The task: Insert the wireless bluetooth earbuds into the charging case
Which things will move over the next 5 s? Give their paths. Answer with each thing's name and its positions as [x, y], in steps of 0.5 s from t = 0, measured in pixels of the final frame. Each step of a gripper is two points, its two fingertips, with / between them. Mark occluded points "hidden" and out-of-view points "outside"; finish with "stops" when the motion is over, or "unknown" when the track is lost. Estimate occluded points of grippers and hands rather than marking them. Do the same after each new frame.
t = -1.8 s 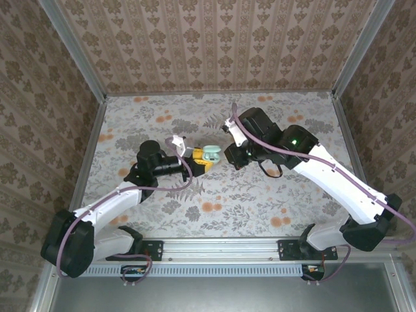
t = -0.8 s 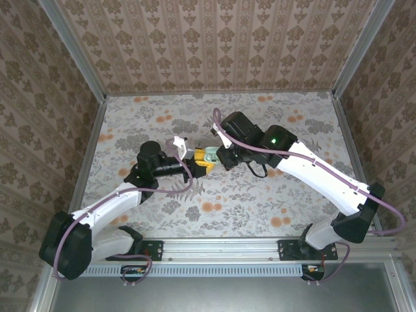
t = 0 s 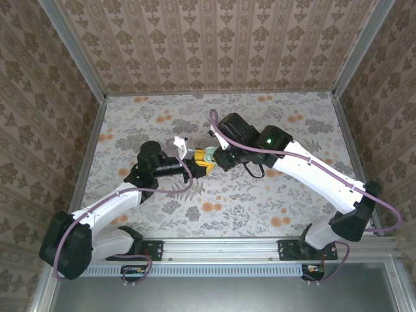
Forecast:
mint green charging case: [213, 155] [213, 155] [213, 155] [218, 153] [223, 151] [229, 150] [238, 145] [240, 142] [239, 138] [237, 136] [235, 139]
mint green earbud: hidden hidden hidden hidden hidden [234, 153] [242, 147] hidden hidden hidden hidden
robot's left gripper: [211, 157]/[213, 164] [212, 157]/[214, 164] [212, 157]/[214, 164] [212, 157]/[213, 163] [212, 156]/[214, 162] [225, 153]/[227, 159] [238, 145]/[239, 151] [239, 141]/[241, 147] [240, 138]/[241, 144] [238, 136]/[242, 147] [212, 133]/[223, 148]
robot's right gripper: [218, 158]/[221, 156] [216, 160]/[221, 157] [214, 161]/[221, 156] [216, 157]/[224, 153] [236, 138]/[245, 136] [239, 131]/[247, 134] [240, 132]/[247, 136] [241, 135]/[248, 139] [239, 134]/[242, 139] [237, 132]/[239, 135] [238, 126]/[240, 129]

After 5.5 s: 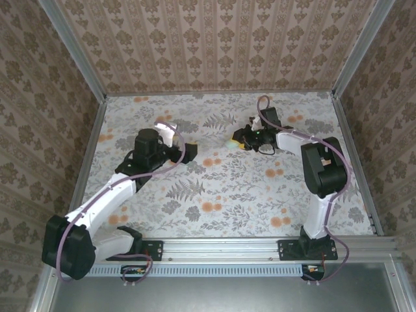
mint green charging case: [187, 159] [187, 159] [187, 159] hidden hidden hidden hidden hidden hidden [214, 150] [217, 151]
robot's left gripper: [175, 137]/[195, 144] [167, 140]/[188, 145] [167, 140]/[187, 145] [168, 146]/[188, 153] [173, 151]/[188, 159] [177, 156]/[188, 163] [181, 158]/[191, 166] [184, 161]/[190, 166] [195, 158]/[200, 163] [212, 152]/[216, 158] [213, 153]/[217, 158]
robot's right gripper: [232, 140]/[235, 143] [235, 140]/[238, 143] [237, 141]/[245, 146] [246, 135]/[254, 139] [252, 148]/[261, 152] [252, 150]/[262, 154] [252, 150]/[262, 154] [251, 150]/[260, 154] [242, 147]/[249, 152] [219, 154]/[226, 158] [218, 154]/[225, 158]

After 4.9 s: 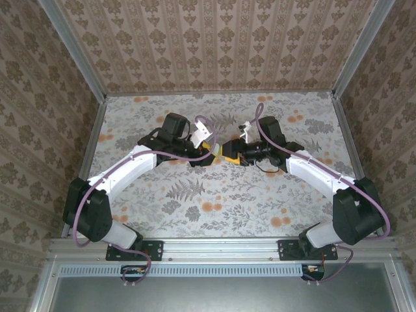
mint green charging case: [216, 150] [221, 155] [222, 154] [223, 150] [222, 152] [224, 152] [224, 151] [223, 148] [223, 144] stops
robot's left gripper: [213, 153]/[217, 158] [218, 158]/[221, 163] [219, 156]/[222, 161] [216, 147]/[222, 158] [202, 136]/[213, 152] [203, 128]/[214, 144] [204, 127]/[214, 143] [205, 128]/[213, 146] [212, 131]/[218, 149] [220, 136]/[224, 151] [222, 134]/[225, 148]
robot's right gripper: [218, 154]/[225, 158] [219, 148]/[226, 152] [219, 151]/[223, 154] [219, 150]/[222, 152] [222, 149]/[224, 152] [226, 147]/[228, 151] [227, 146]/[229, 149] [226, 142]/[227, 146] [226, 139]/[227, 144] stops

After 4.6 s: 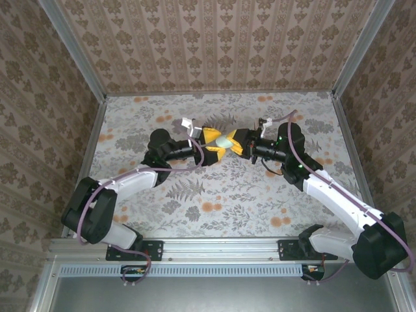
mint green charging case: [224, 142] [224, 141] [223, 141] [223, 141] [223, 140] [221, 139] [210, 142] [207, 151] stops
robot's left gripper: [221, 135]/[225, 150] [223, 134]/[225, 147] [224, 134]/[226, 147] [223, 134]/[226, 148] [223, 137]/[225, 148] [219, 138]/[220, 144] [208, 143]/[208, 150] [206, 153]/[205, 159] stops
robot's right gripper: [227, 137]/[228, 142] [227, 137]/[227, 142] [226, 137]/[226, 142] [226, 137]/[226, 142] [226, 137]/[226, 142] [228, 134]/[230, 144] [235, 136]/[244, 135] [215, 155]/[222, 146] [210, 158]/[217, 148] [208, 153]/[216, 143] [210, 145]/[218, 137]

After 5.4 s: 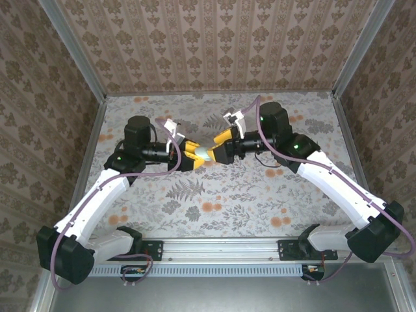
mint green charging case: [203, 153] [203, 152] [205, 150] [204, 148] [203, 146] [193, 142] [176, 141] [172, 143] stops
robot's left gripper: [204, 154]/[203, 160] [203, 154]/[203, 160] [203, 154]/[203, 160] [203, 153]/[203, 159] [201, 149]/[201, 155] [191, 146]/[192, 151] [174, 146]/[177, 151] [169, 148]/[173, 153] stops
robot's right gripper: [208, 152]/[214, 141] [206, 156]/[214, 144] [210, 144]/[220, 135] [212, 139]/[223, 134] [214, 137]/[224, 132] [217, 131]/[231, 130] [196, 142]/[208, 142] [177, 149]/[185, 148] [174, 151]/[181, 149] [176, 152]/[181, 150] [184, 156]/[187, 155]

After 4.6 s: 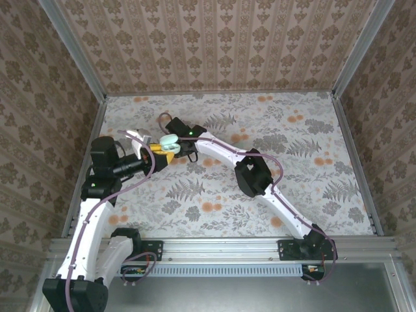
robot's right gripper: [176, 152]/[181, 151] [190, 160]/[193, 159] [222, 184]/[224, 181] [221, 185]/[228, 180] [216, 186]/[218, 185] [219, 190]/[220, 190] [226, 183]/[227, 183] [227, 175]/[229, 175] [222, 169]/[231, 167] [219, 174]/[227, 173] [221, 177]/[226, 176]

